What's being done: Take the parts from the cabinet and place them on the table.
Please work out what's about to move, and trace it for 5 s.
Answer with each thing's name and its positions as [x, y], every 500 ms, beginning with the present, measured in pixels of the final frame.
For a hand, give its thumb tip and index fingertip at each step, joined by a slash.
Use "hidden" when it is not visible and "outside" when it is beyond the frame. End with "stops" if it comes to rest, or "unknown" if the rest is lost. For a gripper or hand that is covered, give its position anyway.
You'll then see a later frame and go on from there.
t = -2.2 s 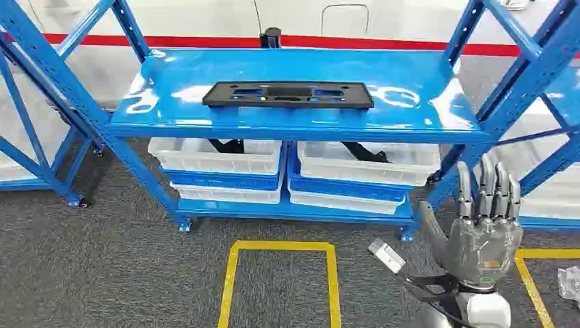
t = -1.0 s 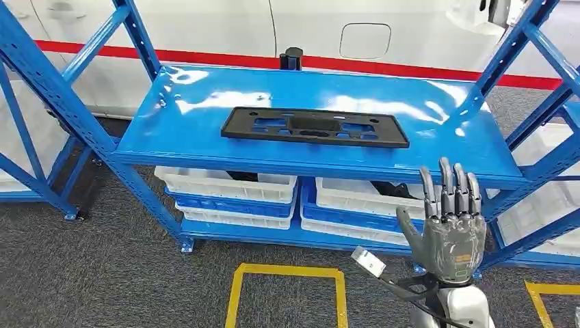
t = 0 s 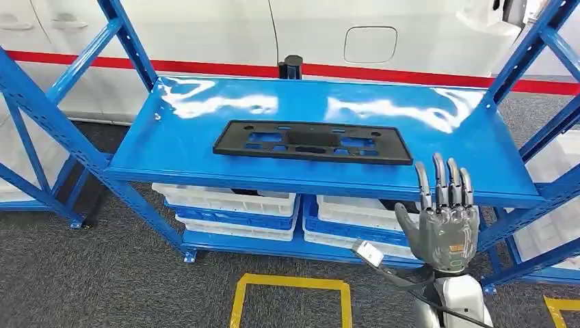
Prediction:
black license plate bracket: [314, 142] [318, 163] [327, 183] [328, 183] [328, 183] [329, 183] [332, 178] [340, 166] [398, 161] [468, 158] [510, 178]
right robot hand: [398, 205]/[420, 163] [395, 208]/[415, 166] [392, 211]/[411, 167] [363, 226]/[372, 180] [351, 231]/[355, 183] [368, 216]/[370, 168] [387, 201]/[385, 161] [401, 192]/[401, 171] [420, 188]/[426, 179] [440, 186]/[454, 186] [453, 191]/[471, 196]

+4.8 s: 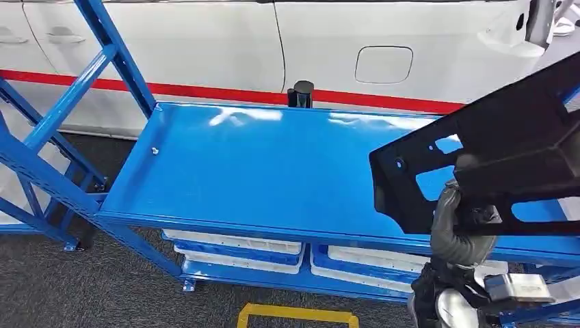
black license plate bracket: [510, 156] [508, 202] [504, 203] [506, 201] [508, 199] [511, 204] [512, 213] [511, 221] [511, 229] stops
right robot hand: [452, 184]/[470, 190] [452, 198]/[471, 202] [445, 201]/[465, 203] [447, 198]/[467, 201] [449, 197]/[469, 200] [452, 202]/[472, 205] [454, 210]/[474, 212] [455, 217]/[475, 219] [455, 223]/[476, 225] [453, 226]/[474, 227] [451, 227]/[472, 227]

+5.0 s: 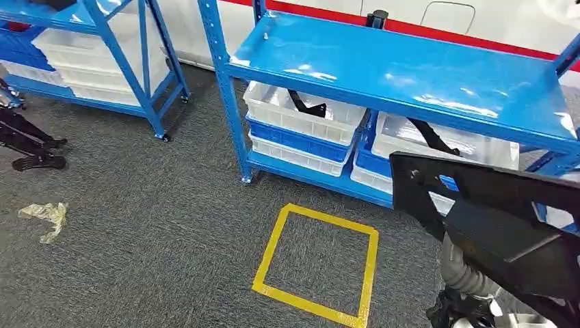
black license plate bracket: [507, 230] [504, 223] [494, 224] [494, 217] [482, 223] [480, 226] [479, 226] [474, 227] [473, 230] [476, 224] [474, 229]
right robot hand: [451, 227]/[472, 227] [448, 222]/[469, 222] [438, 222]/[459, 222] [437, 217]/[458, 217] [427, 223]/[448, 222] [426, 226]/[446, 224] stops

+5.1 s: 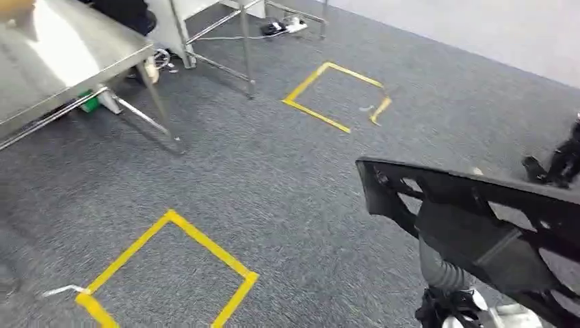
black license plate bracket: [473, 230] [474, 226] [472, 229] [475, 227] [477, 225] [478, 228] [478, 231] [476, 232] [472, 233] [465, 234] [454, 229]
right robot hand: [424, 228]/[444, 227] [423, 226]/[443, 225] [422, 228]/[442, 227] [422, 226]/[443, 225] [424, 225]/[445, 224] [425, 227]/[445, 226] [426, 229]/[446, 228] [425, 230]/[445, 229] [422, 232]/[442, 230] [415, 234]/[434, 232] [402, 230]/[422, 228]
left person's hand: outside outside outside [22, 26]/[24, 34] outside outside outside outside outside outside [150, 9]/[145, 13]

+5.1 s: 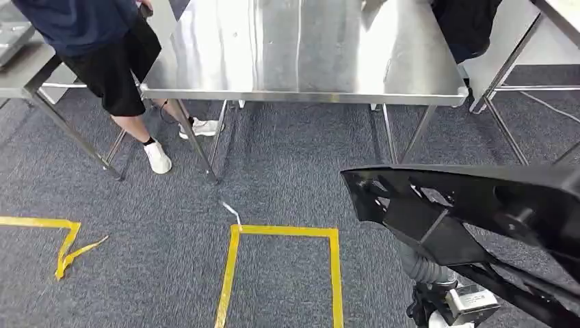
black license plate bracket: [451, 228] [450, 223] [446, 221] [439, 224] [434, 217] [417, 173] [378, 108] [338, 77] [315, 70] [318, 66] [340, 68]
right robot hand: [400, 229]/[420, 227] [396, 226]/[416, 223] [393, 225]/[413, 221] [386, 225]/[406, 221] [382, 223]/[402, 215] [371, 200]/[391, 190] [355, 162]/[376, 150] [347, 128]/[365, 111] [347, 107]/[359, 89] [360, 104]/[370, 86] [381, 107]/[391, 90]
left person's hand: [150, 9]/[145, 13] [150, 13]/[143, 16] [143, 41]/[136, 45] [146, 46]/[140, 49] [147, 55]/[140, 59] [147, 57]/[140, 61] [149, 55]/[142, 58] [148, 55]/[140, 58] [147, 54]/[140, 57] [147, 52]/[139, 56] [137, 58]/[129, 62]
right person's left-side hand: outside outside outside outside [439, 6]/[434, 11] outside outside outside outside [465, 24]/[460, 27] [461, 21]/[457, 24]
right person's right-side hand: outside outside outside outside [494, 100]/[491, 111] [502, 103]/[500, 114] [508, 107]/[506, 117] [508, 107]/[507, 117] [509, 107]/[507, 117] [511, 106]/[509, 116] [511, 103]/[510, 114]

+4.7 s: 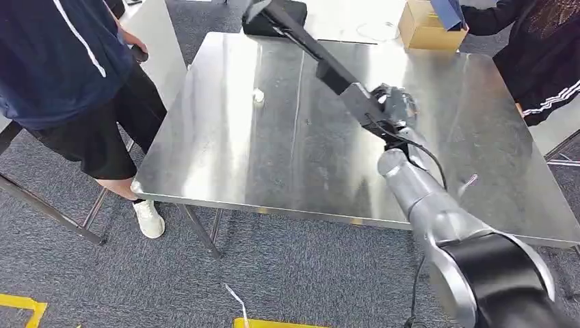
black license plate bracket: [325, 66] [350, 69] [355, 79] [333, 101] [311, 123] [302, 139] [313, 145] [318, 149] [305, 155] [290, 165] [292, 166]
right robot hand: [368, 105]/[378, 88] [390, 108]/[400, 91] [399, 109]/[408, 90] [387, 108]/[396, 83] [376, 106]/[384, 76] [368, 106]/[375, 73] [366, 109]/[371, 76] [365, 110]/[369, 78] [348, 111]/[348, 79] [326, 115]/[321, 80] [328, 118]/[324, 82]
left person's hand: [146, 52]/[139, 55] [131, 63]/[123, 66] [122, 70]/[114, 73] [124, 71]/[115, 74] [125, 72]/[117, 75] stops
right person's left-side hand: [465, 24]/[460, 27] [458, 19]/[454, 22] [454, 15]/[450, 19] outside outside outside outside outside [458, 4]/[454, 7] [458, 3]/[454, 7] outside
right person's right-side hand: [512, 105]/[510, 115] [511, 102]/[510, 113] [511, 103]/[510, 114] [512, 108]/[511, 120] [513, 114]/[512, 125] stops

